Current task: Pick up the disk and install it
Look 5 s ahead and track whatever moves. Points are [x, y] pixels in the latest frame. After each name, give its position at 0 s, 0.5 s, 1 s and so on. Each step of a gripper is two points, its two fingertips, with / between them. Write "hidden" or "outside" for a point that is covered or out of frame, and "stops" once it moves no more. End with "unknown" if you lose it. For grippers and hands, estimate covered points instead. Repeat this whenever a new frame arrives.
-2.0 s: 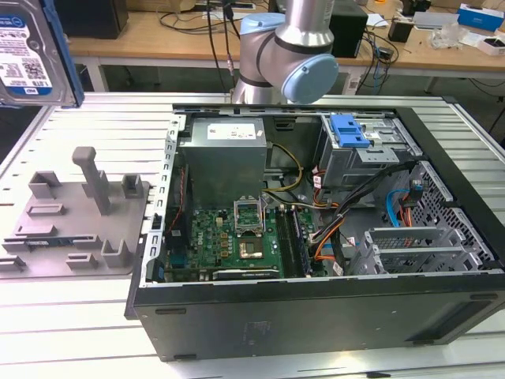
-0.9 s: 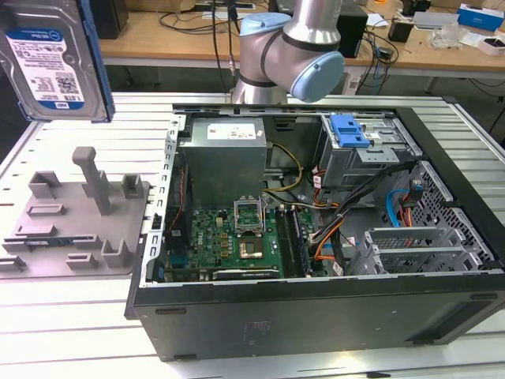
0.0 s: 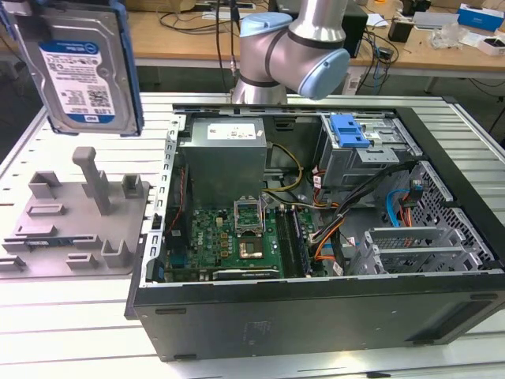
hard disk in blue caddy: [77, 70] [110, 79] [139, 85] [172, 92] [210, 99] [248, 107] [289, 115] [326, 122] [353, 126] stops
gripper: [44, 41]/[33, 51] [78, 48]/[70, 59] [104, 52]/[97, 64] [135, 58]/[130, 70] [170, 64]/[167, 77] [214, 71]/[213, 85] [257, 79]/[260, 93] [291, 84]/[296, 98] [323, 88]/[331, 103] stops

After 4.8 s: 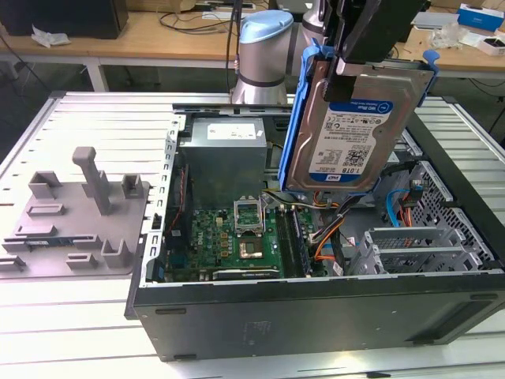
hard disk in blue caddy: [353, 126] [353, 126] [355, 125] [357, 124] [357, 126] [357, 126] [361, 127] [370, 131] [384, 137] [398, 144] [415, 150]
gripper: [324, 88]/[331, 103] [324, 88]/[331, 103] [324, 88]/[331, 103] [327, 86]/[334, 102] [327, 89]/[334, 105] [327, 89]/[334, 105] [331, 89]/[338, 106] [334, 93]/[342, 110] [340, 101]/[348, 119] [364, 107]/[374, 125] [389, 110]/[401, 129]

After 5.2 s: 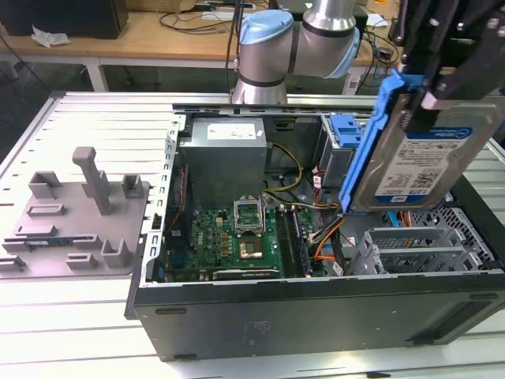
hard disk in blue caddy: [424, 151] [449, 153] [463, 155] [468, 156] [468, 157] [468, 159] [467, 163] [466, 167] [464, 170] [463, 174] [462, 178]
gripper: [401, 111]/[413, 130] [432, 114]/[447, 133] [447, 115]/[462, 134] [450, 117]/[465, 135] [449, 117]/[465, 136] [449, 119]/[464, 138] [448, 123]/[463, 142] [447, 127]/[462, 146] [446, 131]/[461, 150] [445, 135]/[460, 155] [444, 139]/[459, 158]

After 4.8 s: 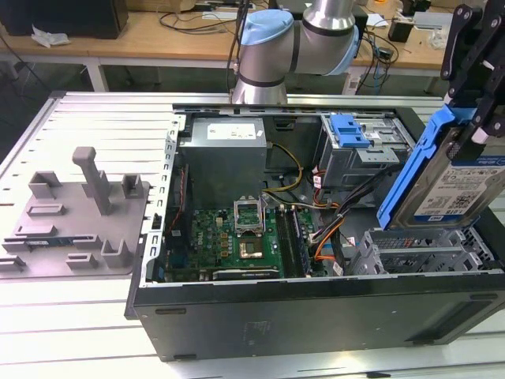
hard disk in blue caddy: [462, 176] [461, 180] [459, 183] [458, 186] [456, 188] [455, 191] [453, 193] [452, 195] [450, 198] [446, 203] [442, 208]
gripper: [445, 137]/[459, 157] [444, 142]/[458, 161] [442, 146]/[456, 165] [441, 150]/[455, 169] [439, 152]/[453, 172] [438, 155]/[452, 174] [437, 158]/[450, 177] [436, 160]/[449, 179] [434, 164]/[447, 183] [431, 168]/[444, 188] [427, 175]/[440, 195]

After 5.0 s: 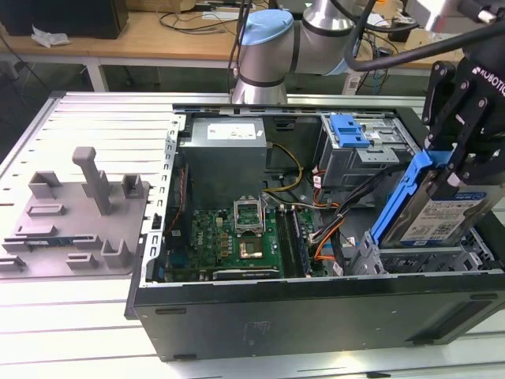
hard disk in blue caddy: [442, 208] [429, 221] [416, 235] [404, 248] [396, 257] stops
gripper: [427, 175]/[440, 195] [423, 183]/[435, 202] [419, 193]/[430, 212] [416, 199]/[427, 219] [413, 197]/[429, 227] [413, 197]/[429, 227] [412, 197]/[429, 227] [412, 197]/[429, 227] [412, 197]/[429, 227] [405, 184]/[420, 211] [398, 172]/[413, 195]

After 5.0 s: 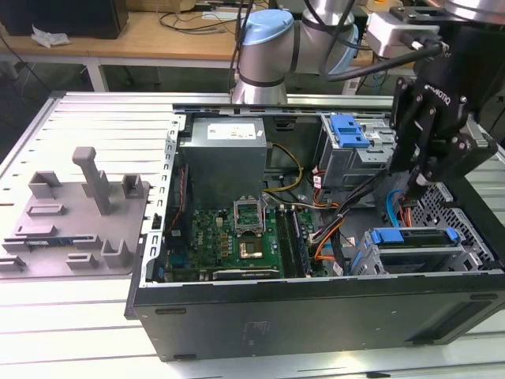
gripper: [398, 172]/[413, 195] [404, 180]/[422, 202] [411, 183]/[428, 204] [406, 183]/[422, 204] [399, 172]/[413, 191] [398, 170]/[410, 187] [401, 169]/[415, 183] [406, 162]/[420, 173] [416, 159]/[431, 170] [429, 162]/[445, 172] [425, 162]/[439, 171]

